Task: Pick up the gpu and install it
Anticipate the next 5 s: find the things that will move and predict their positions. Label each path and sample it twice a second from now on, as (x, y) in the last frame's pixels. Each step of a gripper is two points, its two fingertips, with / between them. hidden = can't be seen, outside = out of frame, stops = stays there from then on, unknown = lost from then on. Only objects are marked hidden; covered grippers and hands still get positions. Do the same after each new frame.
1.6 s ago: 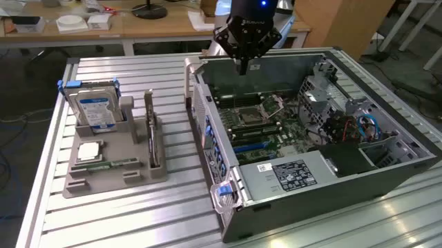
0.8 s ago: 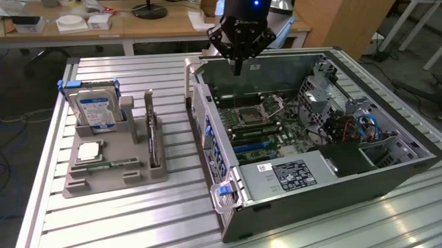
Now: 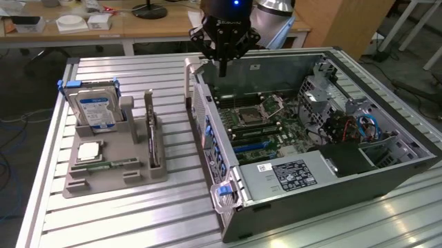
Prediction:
gripper: (222, 75)/(222, 75) (211, 76)/(211, 76) (200, 78)/(200, 78) (189, 79)/(189, 79) (178, 80)/(178, 80) (166, 81)/(166, 81) (155, 82)/(155, 82) (145, 83)/(145, 83) (136, 85)/(136, 85) (132, 85)/(132, 85) (132, 85)/(132, 85)

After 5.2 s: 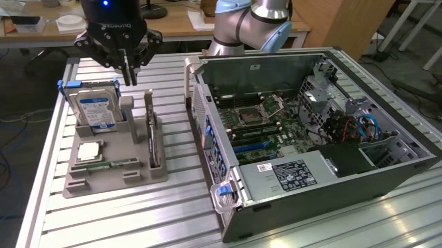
gripper: (132, 85)/(132, 85) (138, 85)/(126, 86) (142, 87)/(124, 88) (145, 90)/(128, 92) (146, 94)/(129, 97) (147, 98)/(130, 101) (148, 102)/(131, 104) (148, 106)/(132, 108) (150, 109)/(133, 111) (151, 113)/(134, 115) (151, 116)/(135, 118)

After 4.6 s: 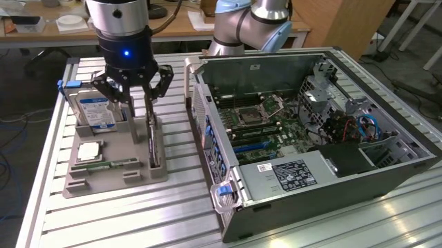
gripper: (151, 113)/(134, 116) (151, 117)/(135, 119) (152, 121)/(136, 123) (153, 123)/(137, 125) (155, 126)/(139, 127) (156, 128)/(140, 130) (157, 131)/(142, 133) (157, 134)/(142, 136) (158, 137)/(143, 138) (159, 139)/(145, 141) (160, 141)/(145, 143)

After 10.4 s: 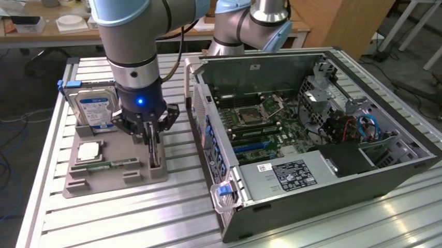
graphics card with metal bracket: (153, 132) (153, 132) (153, 132) (153, 132) (153, 132) (152, 131) (152, 129) (151, 127) (151, 124) (150, 120) (148, 116)
gripper: (158, 142)/(147, 144) (158, 142)/(148, 144) (156, 143)/(149, 144) (156, 143)/(149, 144) (156, 143)/(149, 144) (156, 142)/(149, 143) (156, 141)/(149, 142) (156, 138)/(148, 139) (155, 135)/(148, 136) (154, 131)/(147, 132) (154, 126)/(146, 127)

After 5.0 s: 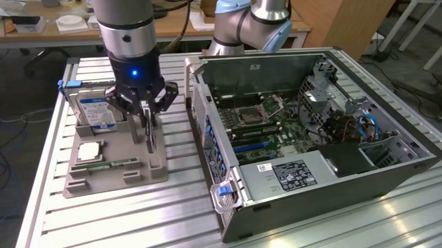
graphics card with metal bracket: (148, 116) (148, 109) (147, 102) (145, 93) (143, 85) (142, 76) (142, 67) (147, 61) (161, 60) (175, 59) (188, 58)
gripper: (154, 126)/(146, 127) (153, 119)/(145, 119) (151, 111)/(143, 111) (150, 102)/(141, 103) (149, 93)/(140, 94) (147, 83)/(138, 84) (145, 72)/(136, 73) (153, 68)/(144, 68) (167, 66)/(157, 67) (179, 65)/(170, 65) (190, 63)/(182, 64)

